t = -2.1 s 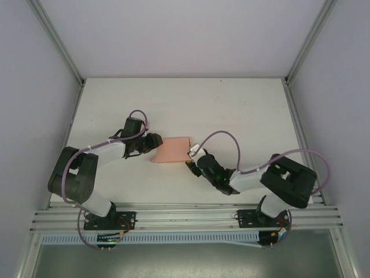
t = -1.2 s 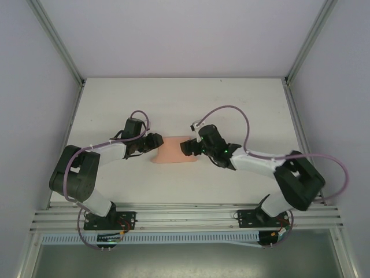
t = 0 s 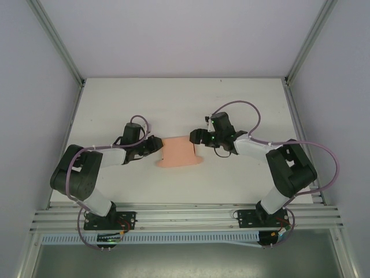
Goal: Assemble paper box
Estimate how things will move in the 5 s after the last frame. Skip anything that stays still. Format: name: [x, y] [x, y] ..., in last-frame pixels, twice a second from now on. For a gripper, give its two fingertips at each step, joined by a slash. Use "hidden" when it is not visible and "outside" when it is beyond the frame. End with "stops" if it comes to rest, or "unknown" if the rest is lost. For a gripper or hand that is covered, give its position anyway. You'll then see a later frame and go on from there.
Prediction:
pink paper box: [179, 152] [177, 155] [176, 156] [176, 149] [195, 133] [203, 127] [204, 126] [204, 126] [204, 128] [203, 133] [193, 143]
robot's left gripper: [162, 143]/[163, 143] [161, 146]/[161, 146] [160, 147]/[160, 147] [157, 137]/[170, 135] [176, 111]/[187, 129] [194, 114]/[197, 137] [190, 115]/[192, 136] [191, 118]/[192, 128] [190, 120]/[190, 129] [189, 128]/[189, 137] [177, 146]/[178, 153]
robot's right gripper: [190, 136]/[201, 137] [186, 141]/[195, 145] [183, 147]/[189, 151] [185, 142]/[188, 144] [208, 124]/[211, 129] [214, 123]/[217, 129] [214, 123]/[216, 130] [213, 122]/[216, 129] [218, 109]/[225, 126] [229, 107]/[243, 111] [204, 126]/[215, 115]

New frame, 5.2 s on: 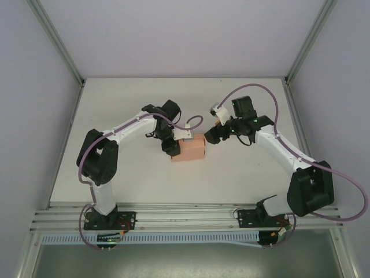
robot's left gripper: [177, 145]/[178, 152] [179, 144]/[180, 150] [179, 143]/[180, 150] [180, 141]/[181, 147] [179, 140]/[181, 147] [178, 139]/[181, 146] [177, 136]/[181, 145] [179, 128]/[186, 144] [173, 117]/[184, 133] [158, 134]/[167, 140] [162, 135]/[165, 137]
robot's right gripper: [205, 133]/[214, 122] [205, 134]/[210, 127] [205, 132]/[207, 130] [205, 130]/[205, 130] [203, 130]/[203, 130] [204, 133]/[204, 133] [201, 133]/[201, 133] [200, 134]/[200, 134] stops

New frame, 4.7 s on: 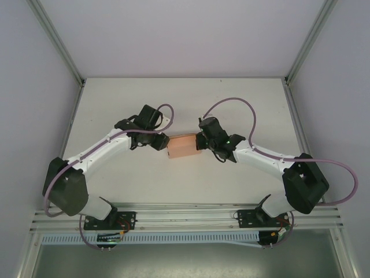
robot's left gripper: [160, 136]/[166, 140] [165, 136]/[165, 136] [166, 137]/[166, 137] [166, 136]/[166, 136] [167, 139]/[167, 139] [168, 141]/[168, 141] [169, 141]/[169, 141] [168, 143]/[171, 143] [161, 147]/[172, 149] [156, 132]/[168, 132] [162, 141]/[170, 140]
robot's right gripper: [199, 135]/[199, 135] [198, 135]/[198, 135] [198, 137]/[198, 137] [198, 137]/[198, 137] [198, 138]/[198, 138] [193, 143]/[202, 140] [193, 125]/[209, 124] [194, 136]/[208, 136] [192, 135]/[204, 135] stops

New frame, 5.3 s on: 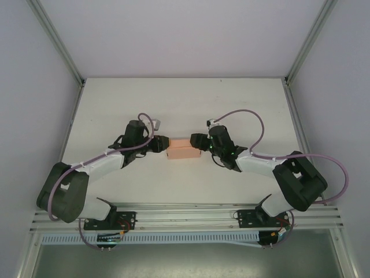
pink paper box: [184, 149] [185, 149] [185, 149] [185, 148] [187, 148] [187, 149] [187, 149] [187, 148] [188, 143] [191, 138] [193, 136]
robot's left gripper: [167, 141]/[170, 141] [168, 141]/[169, 141] [168, 140]/[169, 141] [169, 137]/[170, 138] [161, 138]/[173, 140] [148, 119]/[167, 120] [133, 119]/[153, 117] [126, 128]/[145, 124] [125, 129]/[144, 125] [121, 131]/[141, 127] [121, 132]/[141, 127]
robot's right gripper: [192, 135]/[202, 135] [195, 137]/[198, 136] [196, 136]/[199, 135] [196, 133]/[199, 132] [200, 134]/[206, 133] [197, 125]/[214, 121] [183, 142]/[189, 123] [184, 150]/[183, 134] [185, 146]/[185, 138] [190, 131]/[190, 123] [190, 140]/[190, 126]

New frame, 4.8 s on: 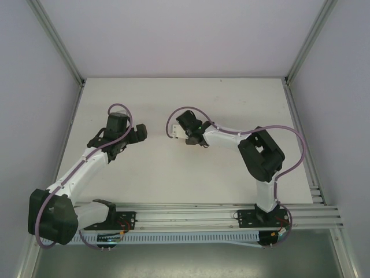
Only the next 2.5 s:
robot's left gripper: [121, 132]/[141, 128] [121, 132]/[141, 127] [119, 127]/[139, 123] [105, 128]/[125, 126] stops
robot's right gripper: [190, 134]/[190, 123] [189, 152]/[189, 132] [192, 126]/[202, 107] [247, 129]/[267, 129] [249, 128]/[268, 130] [249, 126]/[269, 128]

